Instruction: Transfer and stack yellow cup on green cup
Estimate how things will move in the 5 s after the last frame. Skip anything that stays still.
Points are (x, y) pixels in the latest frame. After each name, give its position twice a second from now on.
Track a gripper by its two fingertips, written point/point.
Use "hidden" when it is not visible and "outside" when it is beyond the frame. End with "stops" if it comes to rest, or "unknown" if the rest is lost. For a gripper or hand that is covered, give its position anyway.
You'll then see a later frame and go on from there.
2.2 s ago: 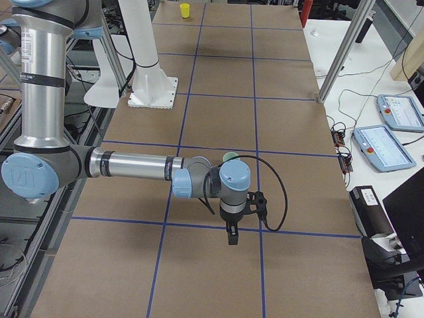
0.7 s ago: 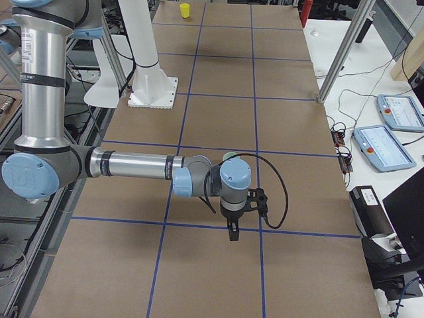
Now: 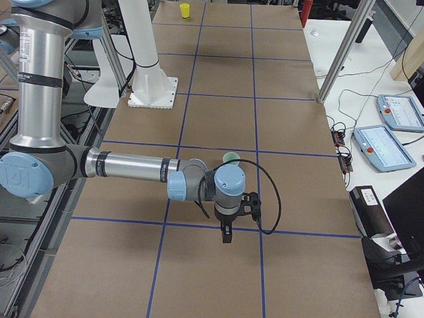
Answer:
robot's left gripper: outside outside outside outside outside outside outside (191, 3)/(199, 1) (190, 8)/(197, 6) (187, 10)/(194, 7) (184, 10)/(191, 7)

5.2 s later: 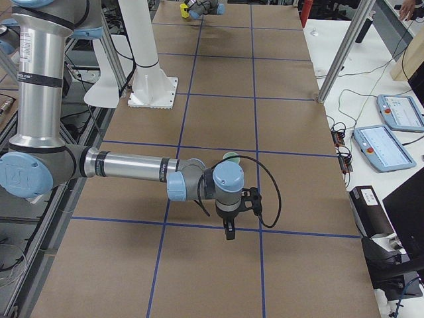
robot's left gripper: (184, 10)/(190, 7) (183, 10)/(189, 7) (182, 12)/(187, 8) (180, 12)/(185, 8) (180, 12)/(185, 9) (179, 12)/(183, 9) (179, 11)/(183, 8) (176, 5)/(180, 3) outside outside outside
robot's right gripper: (226, 212)/(229, 235) (226, 212)/(230, 235) (226, 211)/(230, 234) (227, 211)/(230, 234) (227, 211)/(230, 234) (227, 211)/(230, 234) (226, 211)/(230, 234) (226, 211)/(230, 234) (227, 208)/(231, 231) (228, 206)/(233, 228) (233, 201)/(239, 222)

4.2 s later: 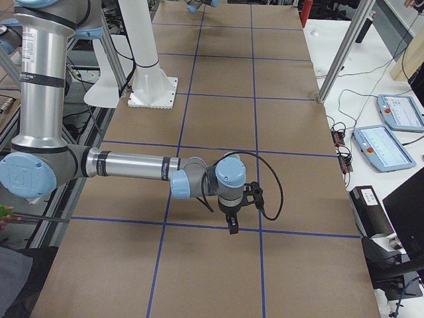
yellow cup: hidden hidden hidden hidden hidden hidden hidden (257, 5) (251, 20) (244, 34) (241, 45)
robot's left gripper: outside outside outside outside outside outside outside (263, 7)/(255, 9) (257, 20)/(247, 20) (248, 40)/(238, 40) (246, 51)/(235, 52)
robot's right gripper: (227, 207)/(232, 229) (230, 204)/(235, 226) (234, 200)/(240, 221) (234, 200)/(240, 222) (234, 200)/(240, 222) (233, 201)/(239, 223) (233, 201)/(239, 222) (233, 192)/(240, 214) (238, 181)/(246, 202) (244, 163)/(254, 183) (253, 115)/(259, 135)

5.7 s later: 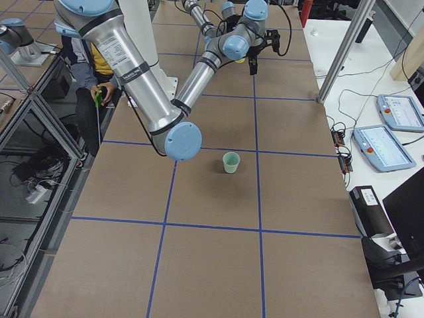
yellow cup: (240, 54) (239, 55) (238, 56) (238, 57) (238, 57) (238, 58) (238, 57) (239, 56) (239, 56) (246, 64) (255, 75)
robot's right gripper: (250, 58)/(252, 74) (240, 48)/(242, 63) (238, 50)/(241, 64) (238, 52)/(241, 66) (238, 55)/(242, 68) (238, 59)/(241, 69) (239, 62)/(240, 64) (240, 61)/(240, 62) (240, 61)/(240, 62) (246, 66)/(246, 66) (258, 78)/(258, 79)

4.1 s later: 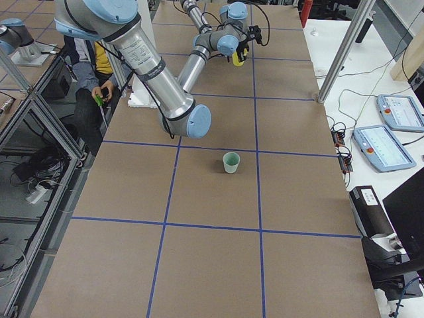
yellow cup: (239, 56) (248, 66) (256, 77) (260, 88) (251, 103) (245, 121) (239, 139) (236, 144) (233, 150) (231, 155) (231, 158)
robot's left gripper: (244, 59)/(229, 62) (244, 59)/(229, 62) (254, 56)/(240, 61) (274, 43)/(264, 50) (274, 13)/(268, 20) outside outside outside stops
robot's right gripper: (241, 62)/(241, 62) (247, 67)/(247, 67) (260, 81)/(260, 82) (259, 95)/(259, 96) (251, 109)/(251, 110) (243, 124)/(244, 125) (240, 145)/(241, 146) (237, 152)/(238, 153) (234, 154)/(234, 155) (232, 160)/(232, 161) (232, 161)/(232, 162)

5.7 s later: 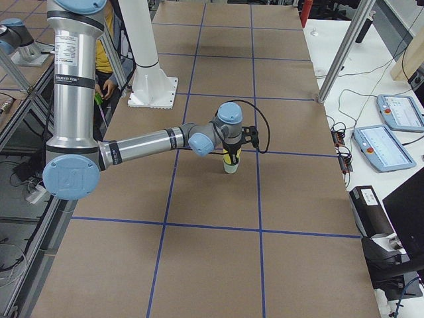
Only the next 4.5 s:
robot's right gripper: (233, 159)/(233, 160) (232, 153)/(235, 164) (233, 153)/(237, 171) (241, 185)/(247, 205) (229, 197)/(234, 220) (225, 202)/(230, 226) (225, 203)/(229, 227) stops

